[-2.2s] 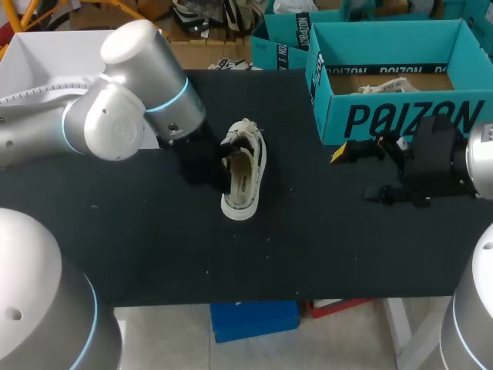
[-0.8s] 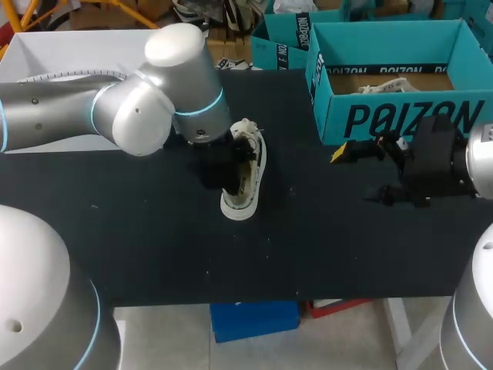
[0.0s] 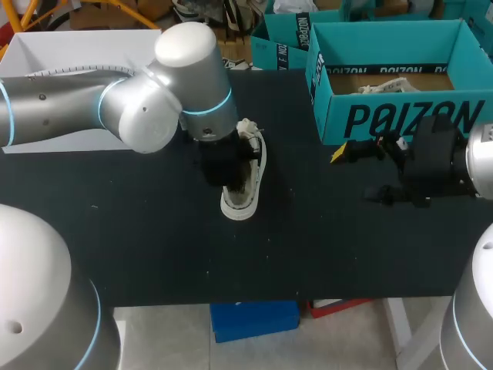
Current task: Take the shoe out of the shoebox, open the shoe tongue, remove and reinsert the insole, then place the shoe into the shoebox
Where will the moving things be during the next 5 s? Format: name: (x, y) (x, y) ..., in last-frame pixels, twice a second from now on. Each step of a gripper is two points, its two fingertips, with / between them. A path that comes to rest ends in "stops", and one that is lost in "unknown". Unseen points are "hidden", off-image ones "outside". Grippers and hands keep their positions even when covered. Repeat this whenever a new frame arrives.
robot's left gripper: (238, 189)/(238, 189) (224, 173)/(224, 173) (215, 170)/(215, 170) (216, 154)/(216, 154) (230, 146)/(230, 146) (237, 158)/(237, 158) (233, 159)/(233, 159) (201, 146)/(201, 146) (165, 144)/(163, 147) (174, 134)/(151, 159) (165, 133)/(145, 167)

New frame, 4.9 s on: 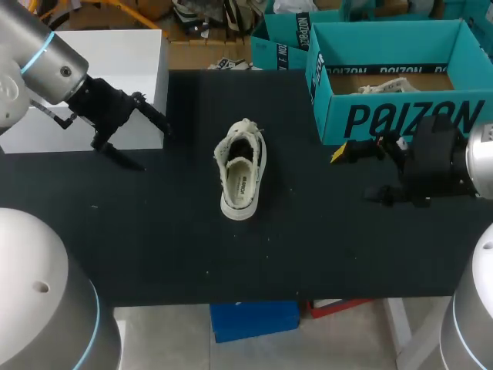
robot's left gripper: (169, 135)/(147, 168) (148, 123)/(139, 155) stops
robot's right gripper: (335, 160)/(360, 192) (335, 160)/(360, 192) (335, 160)/(360, 192) (335, 160)/(360, 192) (334, 162)/(361, 192) (313, 131)/(349, 153) (272, 108)/(313, 120) (249, 113)/(290, 119) (247, 124)/(288, 123) (250, 138)/(272, 138) (250, 155)/(269, 155)

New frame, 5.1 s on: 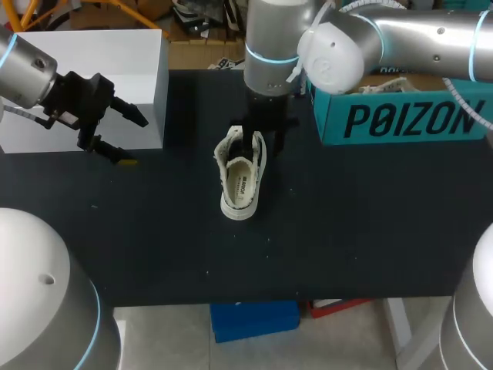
black and white canvas sneaker: (241, 169) (241, 169) (241, 169) (242, 170) (251, 153) (261, 136) (275, 115) (294, 96) (321, 83) (348, 69) (362, 61)
robot's right gripper: (251, 157)/(269, 157) (253, 170)/(270, 169) (256, 176)/(261, 176) (259, 176)/(260, 176) (263, 165)/(263, 164) (278, 128)/(279, 128) (292, 92)/(292, 92) (298, 91)/(297, 90) (319, 75)/(318, 74) (357, 49)/(356, 48) (361, 48)/(361, 47)

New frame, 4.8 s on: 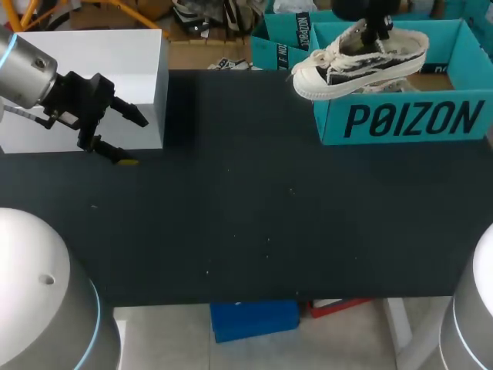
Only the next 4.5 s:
black and white canvas sneaker: (360, 63) (363, 58) (373, 44) (388, 40) (397, 43) (394, 54) (390, 65) (385, 74) (383, 77) (383, 77)
robot's right gripper: (361, 48)/(361, 47) (362, 43)/(362, 43) (376, 26)/(376, 25) (389, 26)/(389, 25) (400, 28)/(400, 27) (397, 43)/(397, 42) (392, 57)/(392, 57) (387, 69)/(386, 68) (391, 68)/(390, 65) (401, 60)/(397, 40)

